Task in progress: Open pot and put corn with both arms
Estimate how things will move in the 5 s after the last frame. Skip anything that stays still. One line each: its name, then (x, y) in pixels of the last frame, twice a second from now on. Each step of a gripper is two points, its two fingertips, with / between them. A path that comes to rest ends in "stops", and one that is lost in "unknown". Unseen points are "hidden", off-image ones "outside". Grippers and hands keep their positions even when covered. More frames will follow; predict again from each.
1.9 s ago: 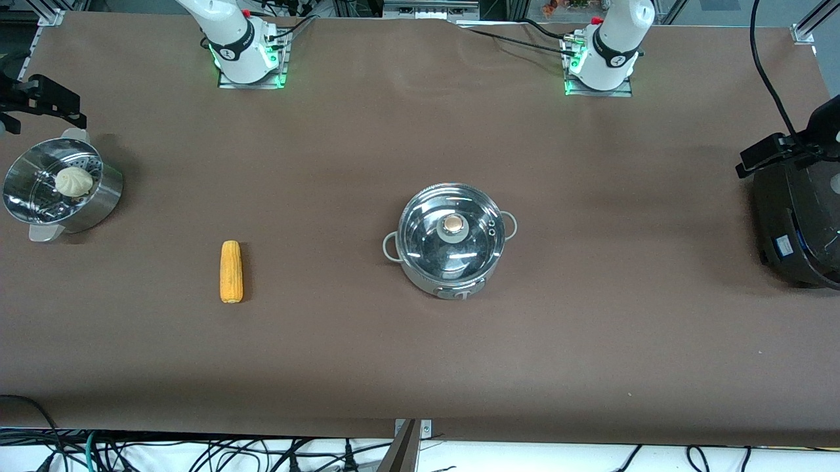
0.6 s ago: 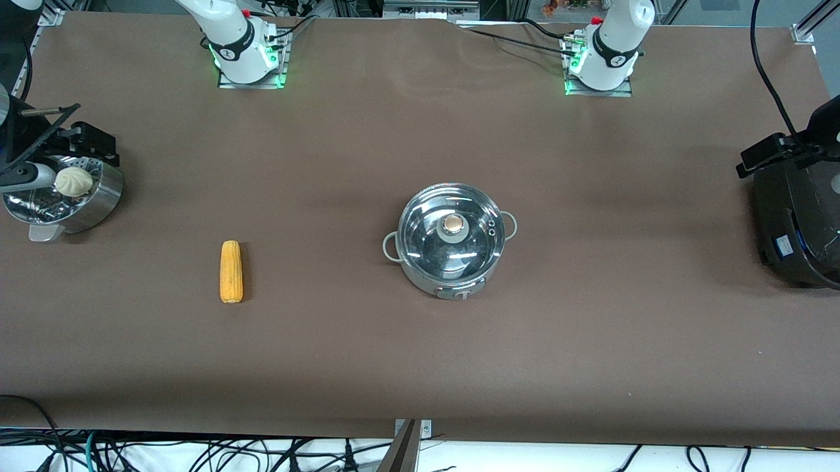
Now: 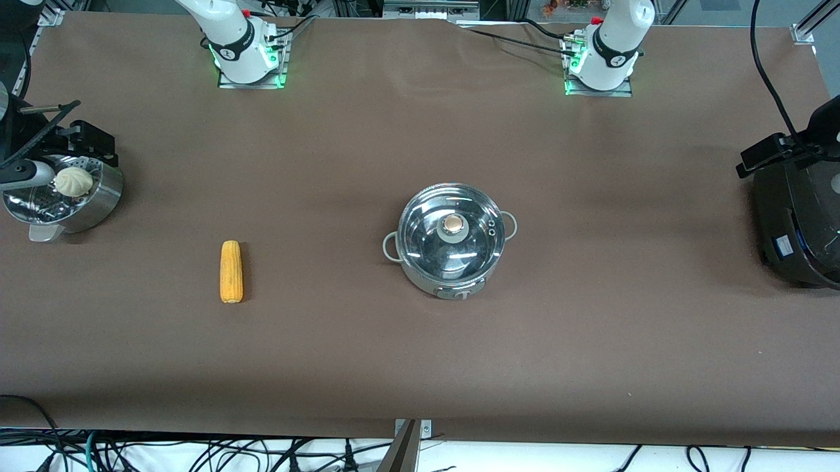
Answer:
robot's left gripper: (741, 172)/(795, 164) (741, 172)/(795, 164) (740, 171)/(795, 163) (740, 171)/(794, 163) (740, 171)/(794, 163) (740, 170)/(794, 163) (740, 170)/(794, 163) (723, 179)/(776, 173) (684, 200)/(733, 197) (594, 228)/(635, 221) (497, 228)/(536, 215)
robot's right gripper: (55, 169)/(113, 162) (51, 169)/(110, 163) (51, 169)/(109, 163) (51, 169)/(109, 163) (50, 170)/(109, 164) (68, 197)/(123, 191) (90, 225)/(141, 219) (114, 249)/(160, 242) (166, 282)/(205, 277) (190, 285)/(226, 280) (204, 280)/(238, 275)

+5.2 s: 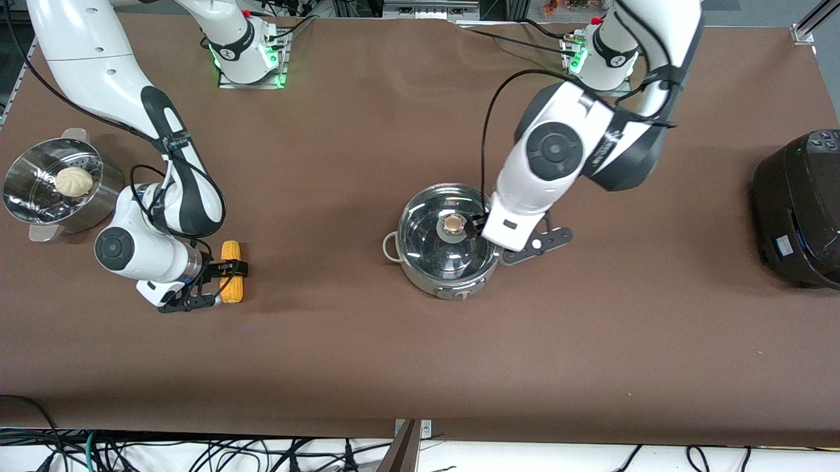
yellow corn cob: (231, 271) (231, 271) (229, 272) (218, 272) (183, 266) (170, 248) (232, 236) (296, 232) (361, 236) (426, 240) (456, 237)
glass pot lid with knob: (451, 231) (451, 231) (451, 231) (451, 231) (453, 232) (484, 233) (573, 228) (621, 236) (628, 256) (635, 275) (638, 282)
robot's left gripper: (477, 233)/(516, 219) (442, 240)/(480, 229) (438, 238)/(476, 228) (431, 231)/(464, 222) (441, 228)/(461, 223) (459, 228)/(480, 222) (555, 227)/(578, 221) (663, 231)/(685, 231) (645, 271)/(664, 275) (637, 276)/(656, 280) (662, 253)/(702, 259)
robot's right gripper: (208, 278)/(242, 273) (221, 276)/(244, 273) (228, 276)/(243, 274) (214, 277)/(226, 275) (176, 273)/(190, 271) (140, 252)/(155, 250) (199, 243)/(215, 243) (322, 234)/(338, 236) (407, 235)/(421, 236) (435, 246)/(448, 246) (450, 240)/(463, 240)

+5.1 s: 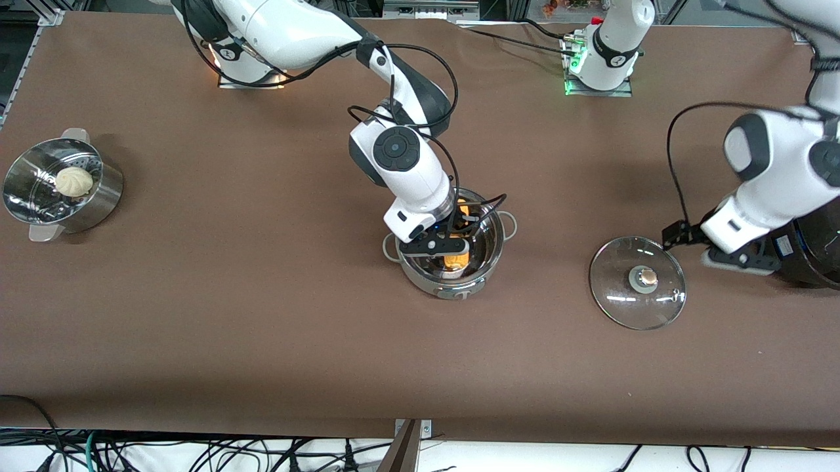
robot's left gripper: (667, 247)/(708, 253) (715, 176)/(764, 182) (765, 111)/(823, 115) (752, 121)/(809, 123) stops
robot's right gripper: (451, 240)/(464, 240) (444, 241)/(467, 241) (433, 240)/(471, 239) (369, 233)/(414, 229) (211, 232)/(261, 221) (137, 232)/(186, 222) (86, 236)/(140, 230) (47, 195)/(101, 193) (94, 154)/(149, 145) (79, 152)/(134, 146) (84, 162)/(138, 155)

